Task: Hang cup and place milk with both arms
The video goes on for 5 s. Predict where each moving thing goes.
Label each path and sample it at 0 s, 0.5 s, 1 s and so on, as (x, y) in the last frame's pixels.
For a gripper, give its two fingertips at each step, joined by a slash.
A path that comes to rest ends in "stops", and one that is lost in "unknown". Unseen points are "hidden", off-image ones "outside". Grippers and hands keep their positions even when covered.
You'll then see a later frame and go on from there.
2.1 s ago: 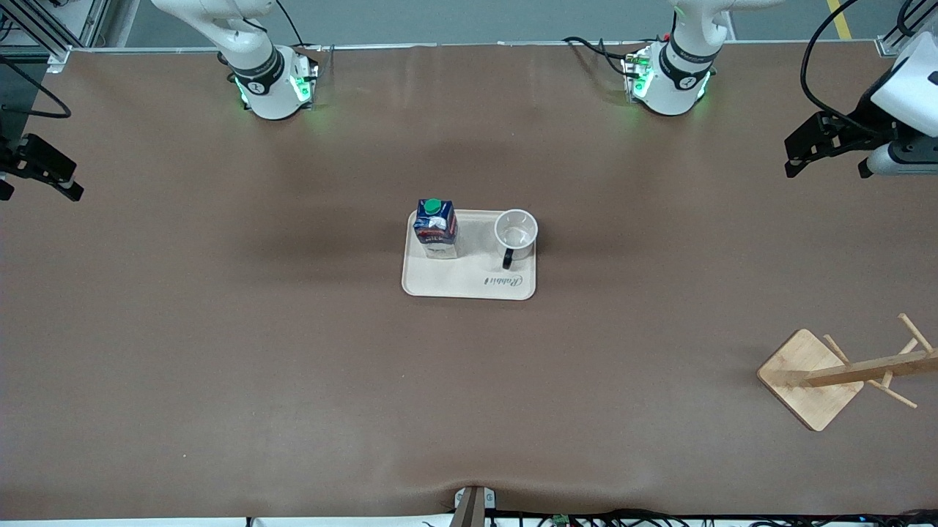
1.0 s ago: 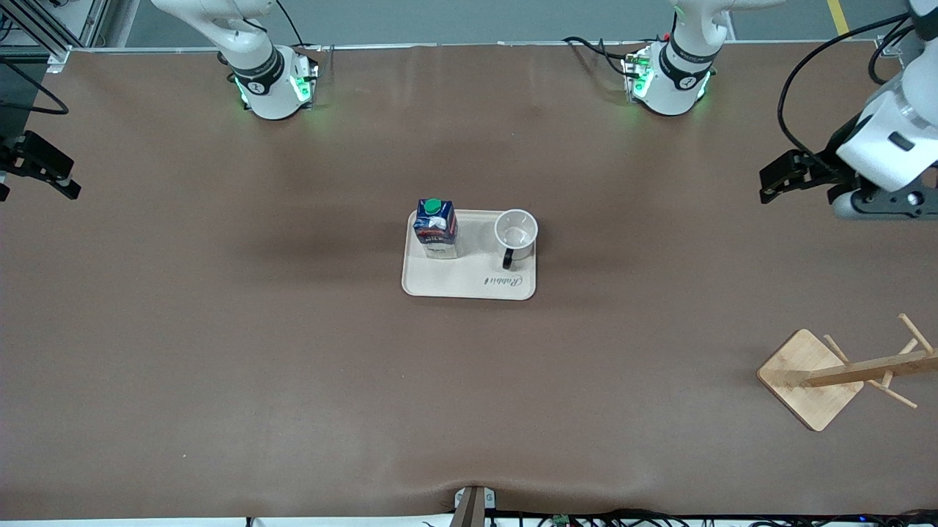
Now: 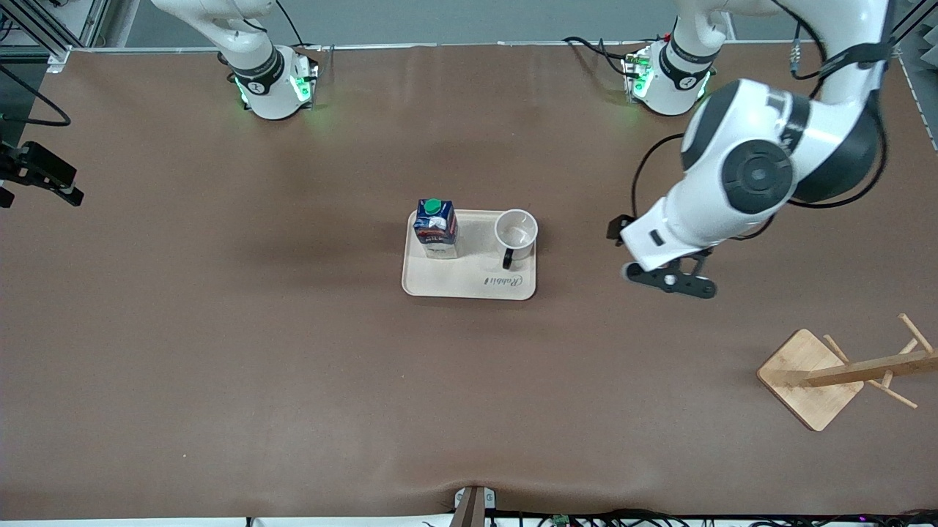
white smiley mug with black handle: (514, 236) (514, 236) (514, 236) hidden hidden hidden hidden (564, 274) (656, 285) (764, 297) (812, 291)
robot's left gripper: (620, 241)/(670, 252) (565, 237)/(611, 249) (520, 228)/(561, 240) (507, 229)/(540, 238) (514, 234)/(540, 241) (527, 247)/(531, 248) (531, 259)/(533, 260) (573, 272)/(576, 273) (699, 294)/(702, 294) (791, 299)/(795, 300) (845, 296)/(848, 297)
robot's right gripper: (14, 202)/(79, 201) (17, 204)/(81, 203) (32, 217)/(94, 214) (44, 225)/(104, 222) (74, 235)/(132, 230) (103, 242)/(155, 238) (144, 241)/(189, 235) (216, 234)/(263, 229) (317, 222)/(365, 222) (382, 209)/(426, 214) (398, 203)/(441, 210)

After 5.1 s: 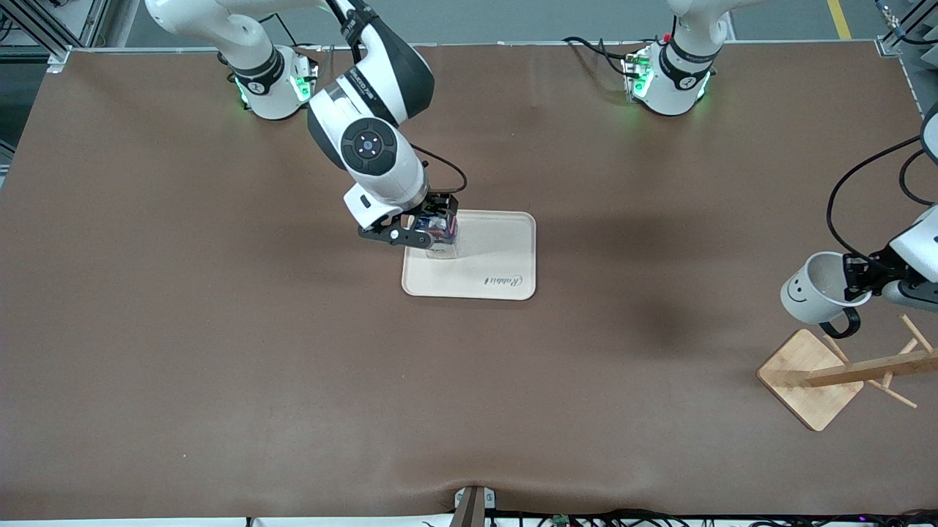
blue and white milk carton: (435, 228) (435, 228) (440, 230) (424, 233) (355, 243) (262, 261) (200, 268) (188, 269) stops
white smiley mug with black handle: (819, 290) (846, 284) (869, 286) (878, 288) (885, 291) (882, 315) (874, 344) (874, 345) (875, 344) (876, 340) (881, 332)
robot's left gripper: (849, 296)/(852, 297) (876, 293)/(879, 294) (904, 299)/(907, 300) (913, 299)/(917, 300) (926, 302)/(929, 303) (903, 304)/(926, 314) (875, 296)/(933, 318) (833, 280)/(891, 293) (792, 262)/(850, 264) (789, 237)/(852, 236) (795, 177)/(862, 175)
robot's right gripper: (400, 204)/(443, 210) (409, 203)/(451, 210) (424, 209)/(455, 215) (408, 203)/(435, 214) (334, 219)/(358, 232) (221, 243)/(249, 251) (158, 256)/(185, 262) (157, 253)/(182, 258) (154, 250)/(183, 257) (147, 249)/(188, 258) (120, 269)/(165, 277)

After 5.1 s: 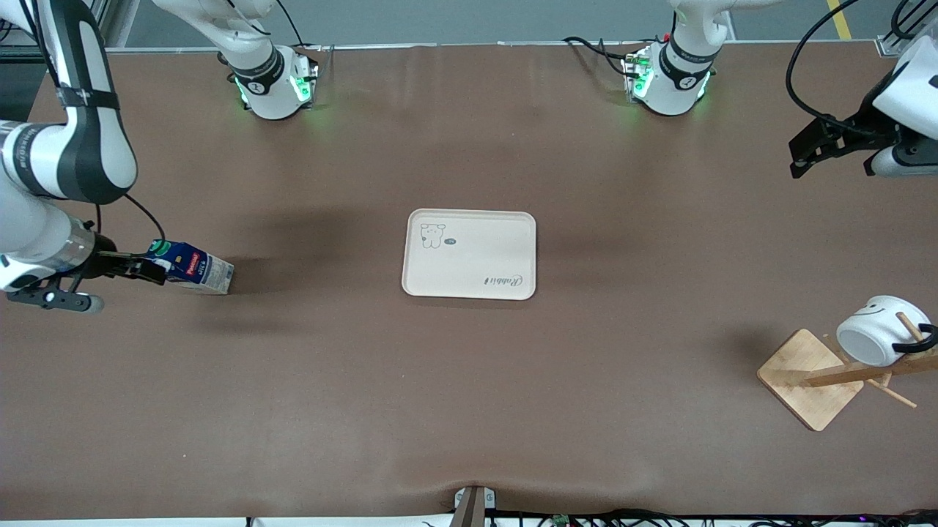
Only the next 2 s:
robot's left gripper: (796, 173)/(863, 170) (798, 165)/(864, 162) (805, 171)/(870, 168) (804, 183)/(869, 180) (794, 193)/(858, 192)
robot's right gripper: (113, 273)/(159, 280) (90, 298)/(142, 302) (52, 273)/(111, 274) (26, 214)/(89, 215) (36, 206)/(99, 206)

